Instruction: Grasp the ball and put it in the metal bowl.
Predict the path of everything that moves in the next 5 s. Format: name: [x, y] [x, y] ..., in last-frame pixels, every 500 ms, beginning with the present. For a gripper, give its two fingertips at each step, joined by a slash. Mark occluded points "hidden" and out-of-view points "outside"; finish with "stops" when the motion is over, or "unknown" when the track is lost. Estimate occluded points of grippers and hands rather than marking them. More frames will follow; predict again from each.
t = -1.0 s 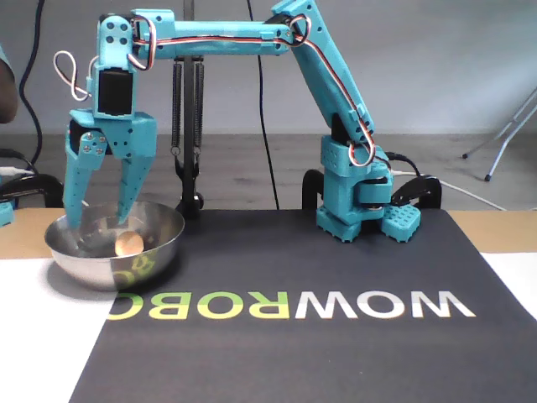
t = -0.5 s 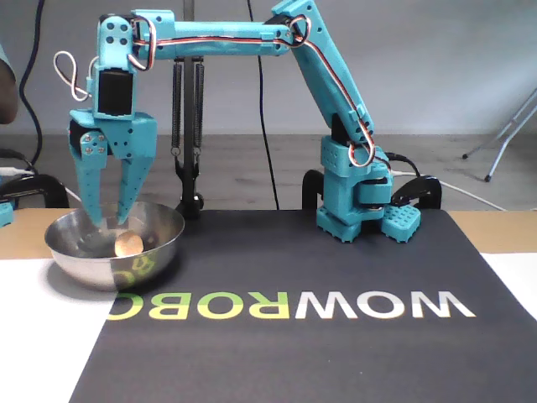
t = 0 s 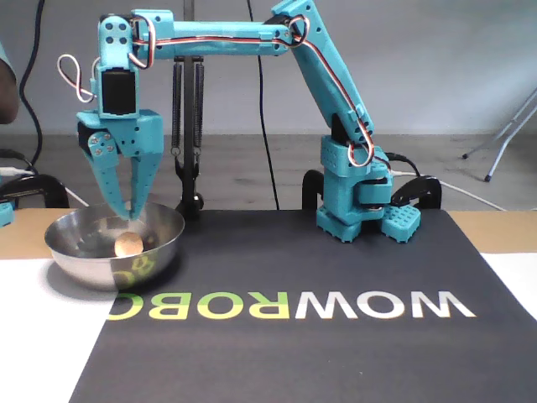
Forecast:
gripper: [125, 220]/[124, 220] [127, 220]/[127, 220] [159, 211]/[159, 211] [242, 202]/[242, 202] [330, 202]/[330, 202] [420, 210]/[420, 210] [457, 206]/[457, 206] [459, 197]/[459, 197] [446, 215]/[446, 215] [433, 246]/[433, 246] [427, 260]/[427, 260]

